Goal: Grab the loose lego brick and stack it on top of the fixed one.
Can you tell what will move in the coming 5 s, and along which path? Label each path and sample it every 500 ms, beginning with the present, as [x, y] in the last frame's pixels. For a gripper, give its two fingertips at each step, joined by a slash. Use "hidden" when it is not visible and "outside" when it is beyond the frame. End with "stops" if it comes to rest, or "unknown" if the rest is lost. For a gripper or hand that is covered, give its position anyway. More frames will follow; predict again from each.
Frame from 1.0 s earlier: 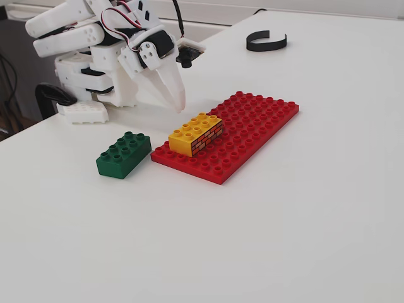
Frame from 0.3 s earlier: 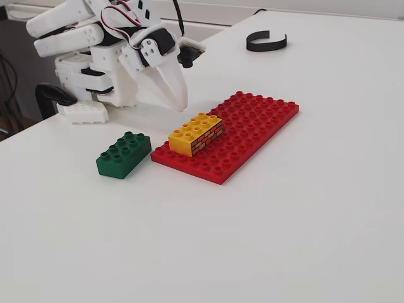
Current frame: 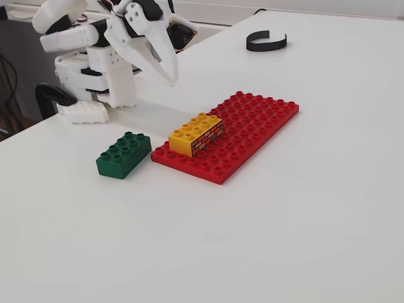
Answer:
green lego brick: [124, 155] [124, 155] [124, 155] [124, 155] [124, 155] [122, 155] [115, 154] [113, 138] [148, 92] [185, 94] [190, 114]
white robot gripper: [172, 86]/[175, 81] [136, 56]/[142, 53] [85, 73]/[92, 72] [91, 114]/[109, 118] [97, 137]/[128, 148] [100, 140]/[142, 151] [104, 148]/[141, 159] [104, 132]/[132, 145] [138, 86]/[168, 100] [175, 88]/[205, 103] [180, 107]/[209, 121]

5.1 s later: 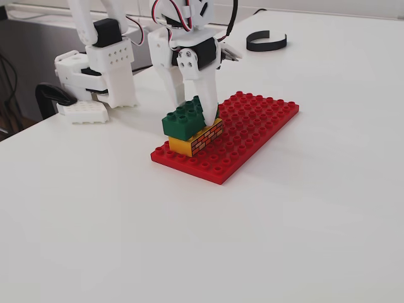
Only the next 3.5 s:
white robot gripper: [181, 111]/[210, 125] [183, 110]/[212, 125] [185, 98]/[222, 108] [187, 78]/[237, 80] [171, 13]/[180, 8] [156, 36]/[161, 31] [170, 110]/[175, 106] [170, 112]/[175, 109]

